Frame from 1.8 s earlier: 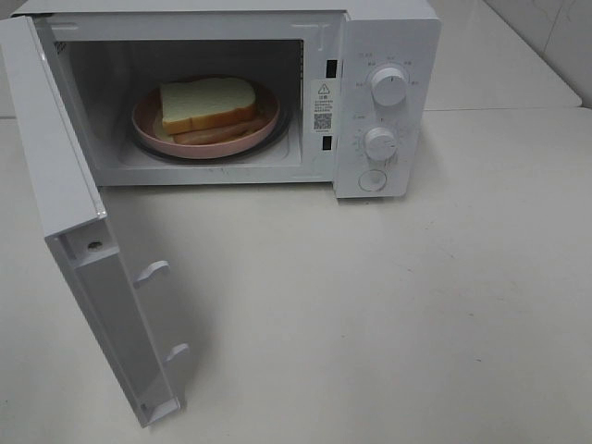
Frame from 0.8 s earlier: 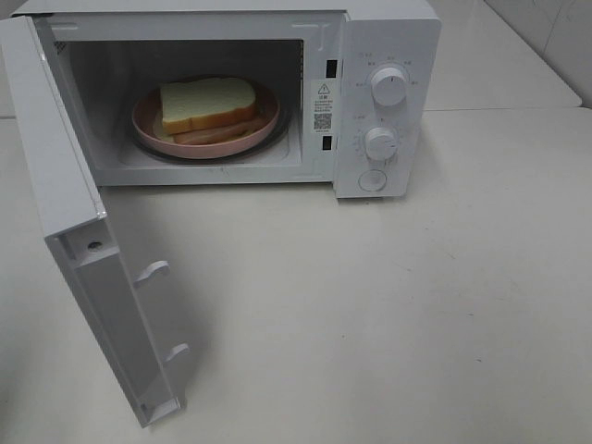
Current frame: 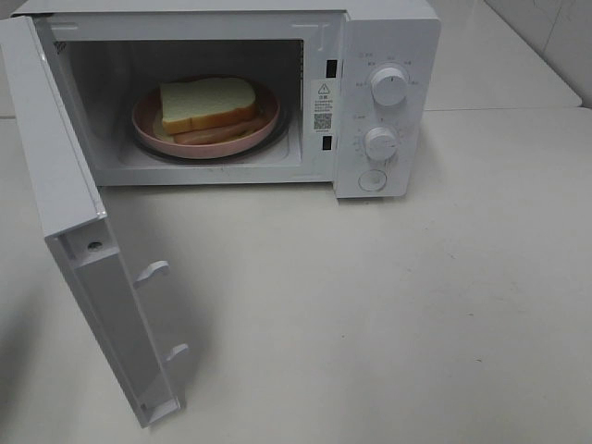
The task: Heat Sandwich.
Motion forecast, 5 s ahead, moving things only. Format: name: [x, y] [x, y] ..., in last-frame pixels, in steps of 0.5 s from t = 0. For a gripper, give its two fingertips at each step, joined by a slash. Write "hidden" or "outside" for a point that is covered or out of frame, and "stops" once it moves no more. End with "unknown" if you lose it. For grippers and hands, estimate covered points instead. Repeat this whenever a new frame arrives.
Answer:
white microwave door: [83, 209] [83, 209] [96, 201] [127, 181] [159, 160] [182, 138] [188, 119] [189, 112] stops
left gripper: outside outside [25, 223]/[27, 234] [86, 193]/[91, 200] [147, 162]/[154, 167] [198, 128]/[207, 130] [229, 96]/[239, 98] [251, 84]/[260, 86] [264, 101]/[274, 104] [273, 153]/[282, 157] [291, 218]/[301, 226]

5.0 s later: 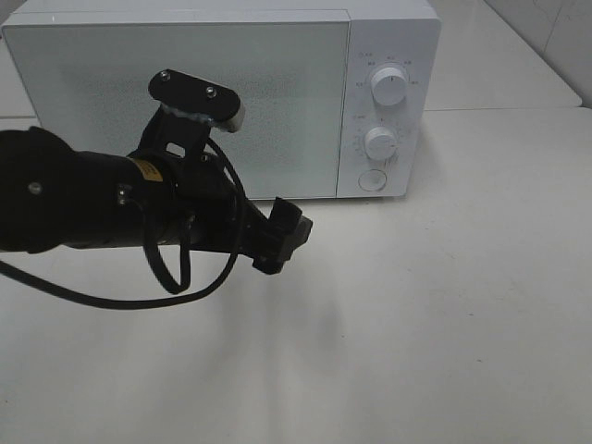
left gripper: [298, 217]/[308, 226] [190, 224]/[199, 233] outside outside outside outside outside outside outside outside outside

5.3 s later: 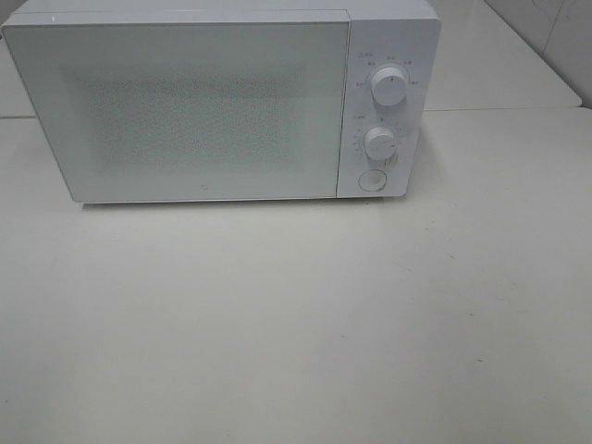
right gripper: outside outside outside outside outside [464, 153]/[472, 144] [420, 162]/[428, 157] [384, 169]/[393, 167] [382, 166]/[391, 165] [380, 163]/[389, 162] [367, 156]/[393, 155]

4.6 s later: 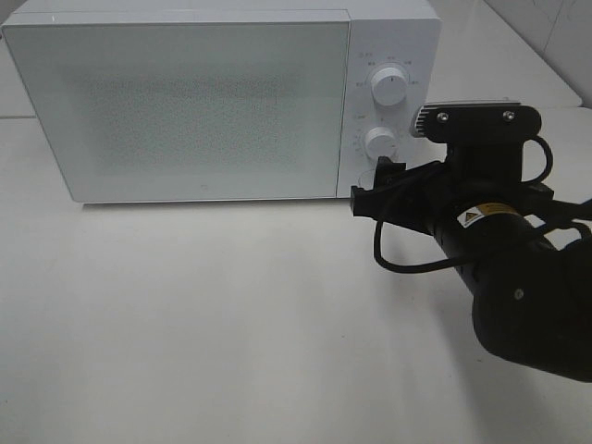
right gripper: [379, 163]/[388, 162] [364, 154]/[394, 153] [349, 145]/[400, 145] [343, 141]/[403, 141] [347, 136]/[403, 137] [360, 140]/[396, 141] [364, 138]/[395, 146] [369, 132]/[391, 153] [379, 127]/[381, 158] [386, 128]/[374, 158] [386, 128]/[374, 158]

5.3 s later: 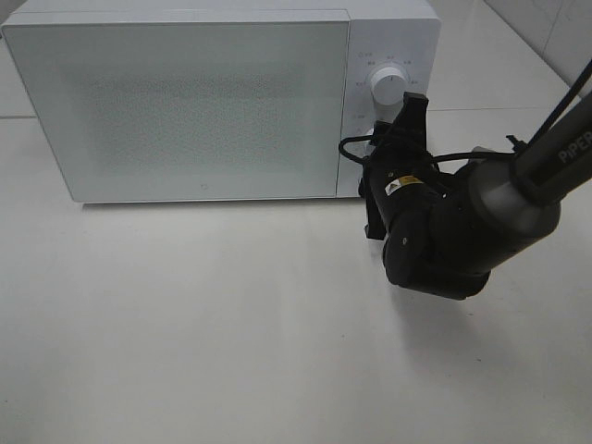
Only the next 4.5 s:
right gripper: [386, 128]/[374, 158] [372, 126]/[362, 153] [351, 126]/[345, 143] [339, 143]/[340, 151] [361, 228]/[382, 231] [440, 261]/[445, 253] outside outside outside outside

